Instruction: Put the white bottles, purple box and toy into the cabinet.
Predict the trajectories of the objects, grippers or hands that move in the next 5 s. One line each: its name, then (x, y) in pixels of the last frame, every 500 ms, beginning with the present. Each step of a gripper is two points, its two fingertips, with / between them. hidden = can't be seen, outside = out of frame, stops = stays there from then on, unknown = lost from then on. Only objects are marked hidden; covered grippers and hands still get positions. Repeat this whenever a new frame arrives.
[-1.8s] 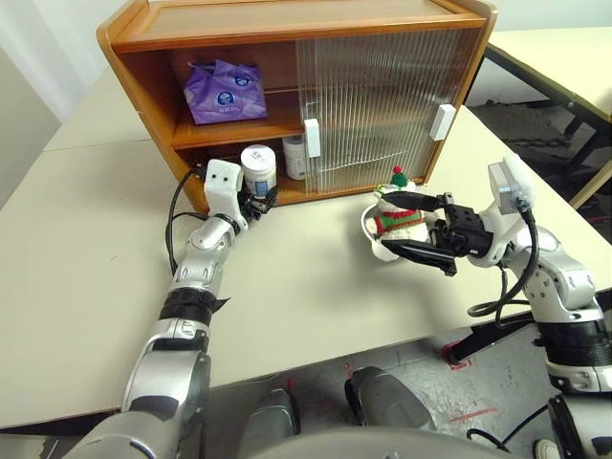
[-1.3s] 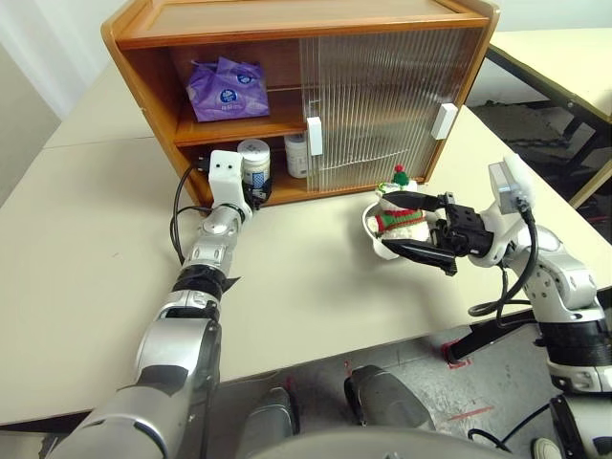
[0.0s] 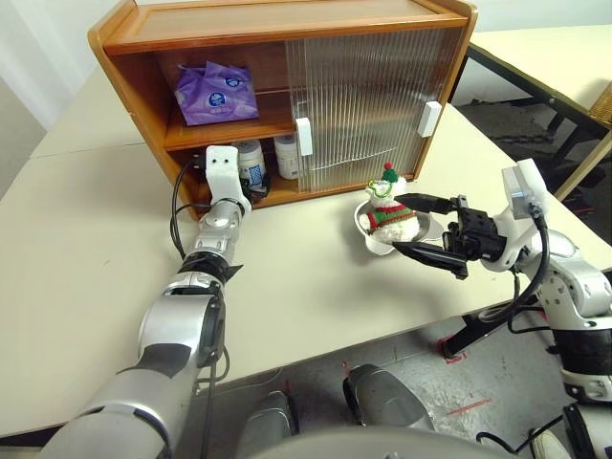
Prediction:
ribbed glass sliding door with white handle: (360, 112) (365, 113) (371, 114) (367, 112) (356, 112) (341, 113) (318, 115) (290, 118) (264, 120) (236, 123) (242, 123)
cracked ribbed glass sliding door with white handle: (373, 111) (379, 112) (385, 113) (381, 111) (371, 111) (362, 111) (360, 111) (358, 111) (359, 111) (372, 112) (379, 113)
left gripper: (233, 171)/(269, 176) (269, 174)/(292, 181) (308, 173)/(316, 181) (320, 153)/(327, 158) (316, 143)/(322, 147) (302, 143)/(307, 146) (281, 143)/(286, 146) (255, 145)/(260, 148) (228, 148)/(233, 151) (201, 157)/(208, 163) (220, 179)/(234, 196)
right gripper: (393, 198)/(391, 244) (391, 197)/(389, 242) (389, 197)/(386, 242) (386, 200)/(383, 245) (385, 202)/(382, 247) (385, 203)/(383, 248) (385, 204)/(383, 250) (385, 205)/(383, 251) (384, 205)/(383, 251) (389, 202)/(387, 246) (410, 189)/(410, 217)

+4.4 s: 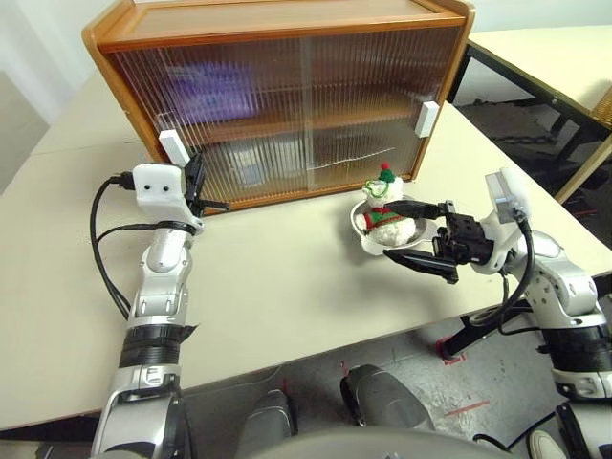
white bottle with blue label: (248, 163) (253, 162) (259, 161) (264, 161) (265, 161) (261, 162) (263, 161) (264, 161) (265, 161) stops
ribbed glass sliding door with white handle: (235, 123) (241, 123) (247, 122) (251, 121) (253, 121) (249, 121) (251, 121) (252, 121) (252, 121) (255, 120) (258, 120)
cracked ribbed glass sliding door with white handle: (370, 112) (378, 113) (385, 113) (391, 114) (393, 114) (387, 114) (364, 116) (320, 118) (278, 120) stops
white plush toy with red and green sweater: (387, 210) (393, 213) (400, 216) (404, 218) (406, 219) (402, 217) (404, 219) stops
steel bowl with ear handles: (390, 224) (396, 226) (402, 229) (407, 231) (409, 232) (404, 230) (407, 232) stops
left gripper: (197, 153)/(203, 156) (216, 175)/(229, 189) (235, 196)/(255, 222) (248, 215)/(274, 251) (208, 215)/(235, 253) (205, 206)/(233, 245) (208, 205)/(236, 245) (212, 202)/(240, 243) (217, 197)/(245, 238) (218, 197)/(247, 235) (218, 194)/(248, 233)
right gripper: (384, 205)/(382, 251) (406, 191)/(405, 223) (427, 178)/(428, 194) (447, 160)/(447, 163) (463, 132)/(464, 136) (454, 129)/(455, 133) (431, 130)/(431, 134) (388, 132)/(388, 135) (347, 134)/(347, 138) (357, 134)/(358, 138) (336, 131)/(337, 135)

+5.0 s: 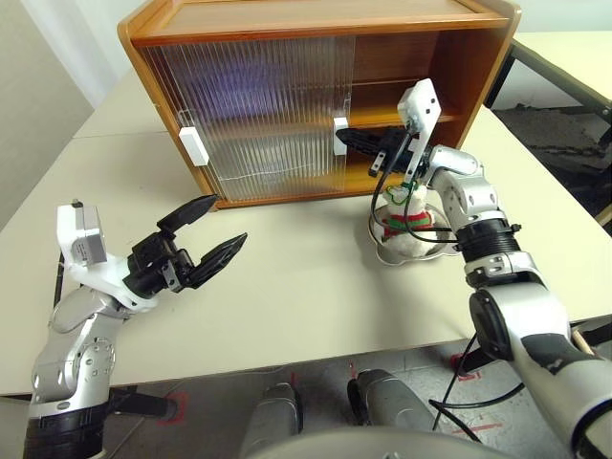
white plush toy with red and green sweater: (408, 219) (410, 220) (411, 220) (417, 223) (415, 222) (414, 222) (415, 222) (415, 223) (429, 165) (427, 97) (426, 82)
left gripper: (218, 194)/(248, 233) (218, 196)/(247, 234) (218, 199)/(247, 236) (218, 201)/(247, 238) (222, 200)/(250, 238) (225, 200)/(253, 237) (229, 200)/(256, 238) (232, 199)/(260, 239) stops
right gripper: (336, 131)/(337, 135) (344, 130)/(345, 134) (353, 129)/(354, 133) (391, 148)/(390, 154) (419, 183)/(408, 200) (430, 205)/(416, 226) (420, 209)/(410, 224) (410, 212)/(405, 222) (429, 158)/(426, 164) (428, 90)/(426, 96) (429, 76)/(427, 81)

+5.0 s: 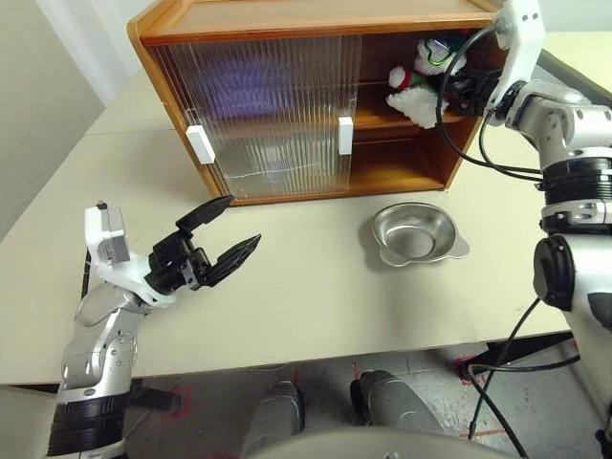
white plush toy with red and green sweater: (426, 82) (430, 63) (417, 71) (412, 76) (413, 82) (418, 84) (424, 85) stops
steel bowl with ear handles: (416, 233) (413, 230) (414, 232) (418, 235) (420, 236) (422, 237) (425, 239) (424, 239) (426, 240) (419, 238) (420, 201)
right gripper: (429, 76)/(427, 81) (435, 54)/(432, 60) (428, 61)/(420, 74) (435, 59)/(411, 78) (443, 72)/(415, 88) (462, 133)/(442, 144) (479, 202)/(467, 206) (488, 237)/(506, 251) (456, 247)/(477, 263) (457, 245)/(460, 248) (462, 202)/(464, 205)

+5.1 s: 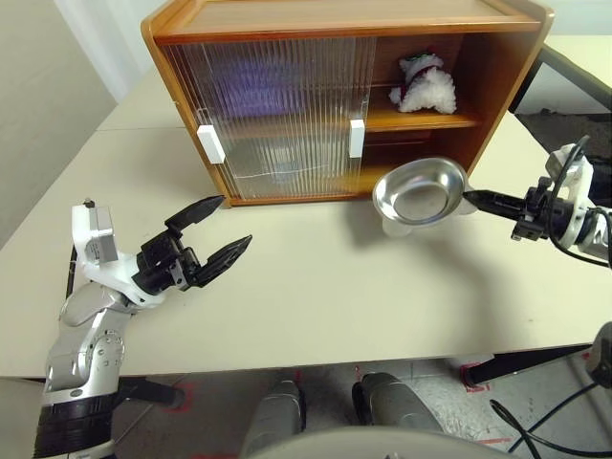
white bottle with blue label: (283, 161) (281, 161) (276, 161) (272, 162) (270, 162) (268, 162) (266, 163) (265, 163) (262, 163) (265, 162) (268, 161)
ribbed glass sliding door with white handle: (274, 121) (272, 121) (266, 122) (262, 122) (259, 123) (256, 123) (254, 124) (253, 124) (250, 124) (252, 124) (257, 122)
cracked ribbed glass sliding door with white handle: (294, 120) (292, 120) (285, 121) (281, 121) (280, 121) (277, 122) (275, 122) (273, 123) (270, 123) (273, 122) (278, 120)
white plush toy with red and green sweater: (426, 86) (423, 85) (415, 84) (411, 84) (409, 83) (407, 82) (405, 82) (402, 82) (397, 83) (401, 83) (407, 82)
steel bowl with ear handles: (421, 194) (409, 179) (395, 167) (398, 152) (403, 147) (397, 148) (392, 150) (390, 152) (387, 152) (389, 152) (395, 153)
right gripper: (463, 193)/(465, 197) (445, 183)/(447, 186) (424, 172)/(426, 175) (421, 158)/(422, 162) (420, 154)/(421, 158) (412, 158)/(412, 162) (405, 156)/(407, 164) (400, 156)/(403, 168) (369, 170)/(375, 181) (312, 167)/(316, 174) (312, 152)/(316, 157)

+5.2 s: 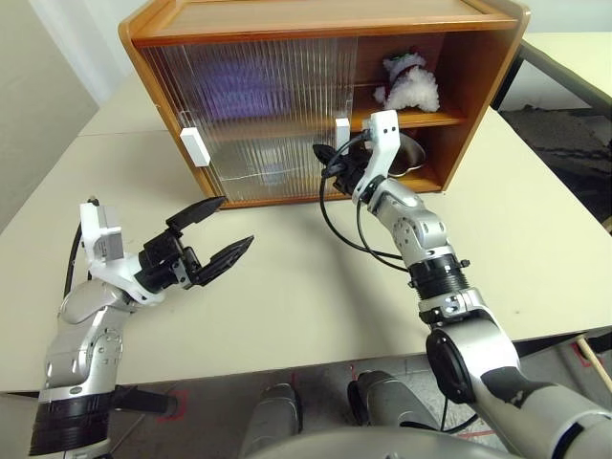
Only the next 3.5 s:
white bottle with blue label: (270, 161) (268, 161) (265, 162) (265, 163) (267, 162) (268, 161) (265, 158) (286, 155)
ribbed glass sliding door with white handle: (258, 121) (256, 122) (253, 122) (252, 122) (254, 122) (256, 121) (251, 116) (276, 115)
cracked ribbed glass sliding door with white handle: (279, 120) (308, 119) (343, 118) (380, 116) (393, 116) (399, 115) (400, 109) (426, 113)
white plush toy with red and green sweater: (409, 82) (406, 83) (401, 83) (399, 83) (404, 83) (409, 82) (409, 77) (439, 81)
steel bowl with ear handles: (397, 153) (393, 152) (389, 152) (387, 151) (391, 151) (395, 150) (395, 146) (419, 151)
left gripper: (227, 197)/(254, 235) (230, 196)/(257, 234) (233, 194)/(260, 233) (236, 195)/(261, 234) (228, 201)/(254, 238) (201, 210)/(232, 239) (98, 233)/(146, 235) (70, 247)/(123, 243)
right gripper: (313, 145)/(316, 150) (346, 141)/(348, 146) (383, 137)/(385, 141) (421, 135)/(423, 139) (416, 153)/(406, 162) (423, 173)/(402, 187) (510, 190)/(491, 201) (550, 200)/(519, 207)

